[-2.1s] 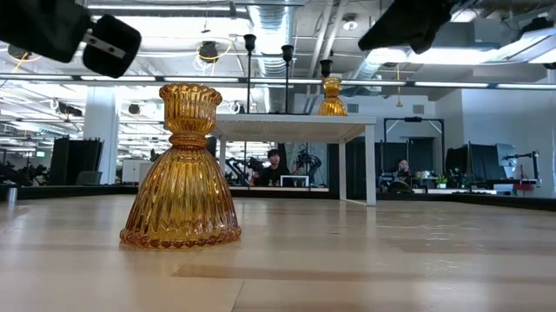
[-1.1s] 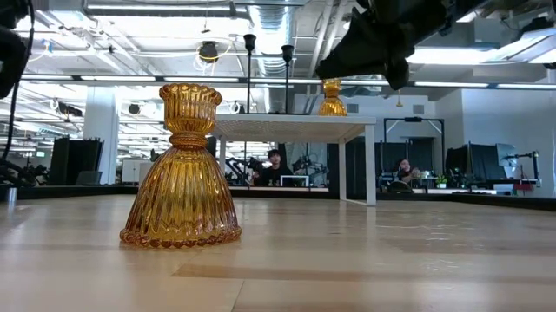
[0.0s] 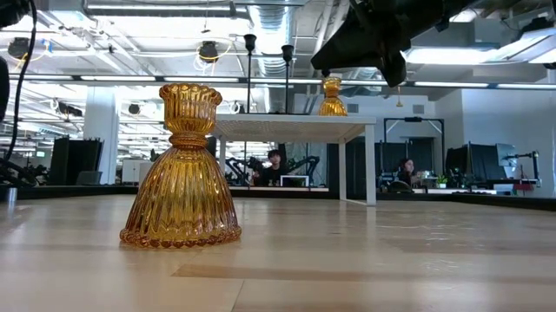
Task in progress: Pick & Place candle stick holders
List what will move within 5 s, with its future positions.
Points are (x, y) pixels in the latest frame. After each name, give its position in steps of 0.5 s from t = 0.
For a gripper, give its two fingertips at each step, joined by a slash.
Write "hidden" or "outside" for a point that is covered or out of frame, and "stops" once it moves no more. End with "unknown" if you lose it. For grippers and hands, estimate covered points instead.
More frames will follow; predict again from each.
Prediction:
robot's left gripper: outside outside outside outside outside outside outside outside outside (140, 22)/outside (244, 27)/(243, 15)
robot's right gripper: (313, 65)/(313, 65) (313, 64)/(313, 64) (313, 64)/(313, 64) (313, 64)/(313, 64) (317, 59)/(317, 59) (318, 58)/(318, 58) (318, 58)/(318, 58) (318, 59)/(318, 59) (319, 60)/(319, 60) (333, 76)/(333, 76) (382, 71)/(382, 71)

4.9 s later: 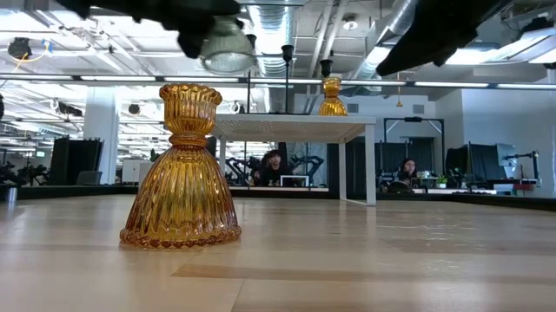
clear glass candlestick holder: (227, 37) (272, 78) (285, 94) stops
robot's left gripper: (238, 21)/(235, 8) (281, 70)/(284, 62) (292, 88)/(296, 83) (290, 92)/(296, 88) (291, 92)/(296, 87) (291, 90)/(298, 84) (290, 90)/(300, 82) (287, 76)/(297, 66) (271, 16)/outside (180, 4)/outside (119, 32)/(54, 1)
robot's right gripper: (378, 73)/(378, 73) (387, 65)/(387, 65) (391, 71)/(391, 71) (391, 72)/(391, 72) (391, 72)/(391, 72) (390, 71)/(390, 71) (390, 71)/(390, 71) (391, 71)/(391, 71) (391, 71)/(391, 71) (389, 68)/(389, 68) (382, 57)/(382, 57)

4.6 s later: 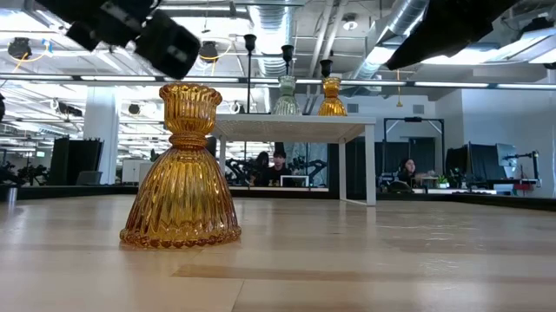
robot's left gripper: (164, 17)/outside (132, 63)/(72, 40) (144, 124)/(94, 115) (149, 99)/(117, 93) (147, 120)/(118, 118) (145, 122)/(118, 122) (144, 122)/(117, 122) (186, 127)/(155, 127) (189, 110)/(126, 95) (231, 126)/(159, 110) (243, 130)/(162, 97)
robot's right gripper: (388, 67)/(388, 67) (381, 56)/(381, 56) (375, 49)/(375, 49) stops

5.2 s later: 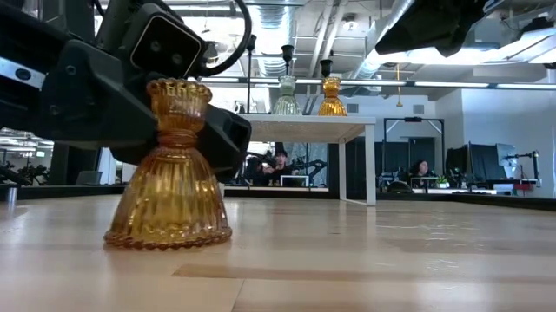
amber glass candlestick holder: (171, 166) (191, 121) (210, 76) (228, 29) (229, 54) (233, 77) (248, 95) stops
robot's left gripper: (234, 140)/(157, 112) (236, 131)/(207, 115) (250, 93)/(236, 79) (244, 16)/(244, 4) (229, 37)/(236, 32) (243, 65)/(251, 61) (259, 85)/(267, 81) (255, 88)/(264, 85) (249, 96)/(257, 95) (249, 96)/(262, 93) (246, 68)/(258, 63)

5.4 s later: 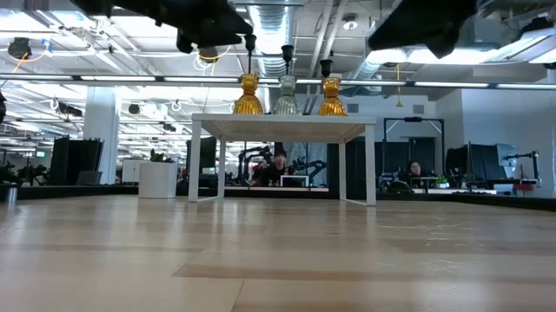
robot's left gripper: (239, 37)/(250, 29) (231, 34)/(231, 34) (207, 34)/(207, 34) (198, 43)/(198, 43) (198, 43)/(198, 43) (198, 43)/(198, 43) (198, 28)/(198, 28) outside (153, 2)/(153, 2) (142, 22)/(142, 22) (142, 22)/(142, 22)
robot's right gripper: (371, 49)/(371, 49) (297, 66)/(297, 66) (255, 82)/(255, 82) (257, 74)/(257, 74) (256, 82)/(256, 82) (256, 62)/(256, 62) (275, 35)/(275, 35) (335, 30)/(335, 30) (379, 24)/(379, 24) (398, 12)/(398, 12) outside

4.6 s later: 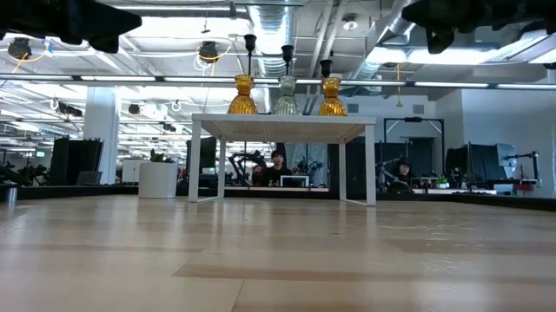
robot's left gripper: (142, 22)/(142, 22) (142, 22)/(142, 22) (142, 22)/(142, 22) (142, 20)/(142, 20) (142, 20)/(142, 19) (142, 20)/(142, 19) (143, 18)/(142, 18) (141, 17)/(141, 16) outside outside outside
robot's right gripper: (401, 13)/(401, 13) (421, 1)/(421, 1) (437, 16)/(437, 16) (440, 44)/(440, 44) (450, 44)/(450, 44) (450, 68)/(450, 68) stops

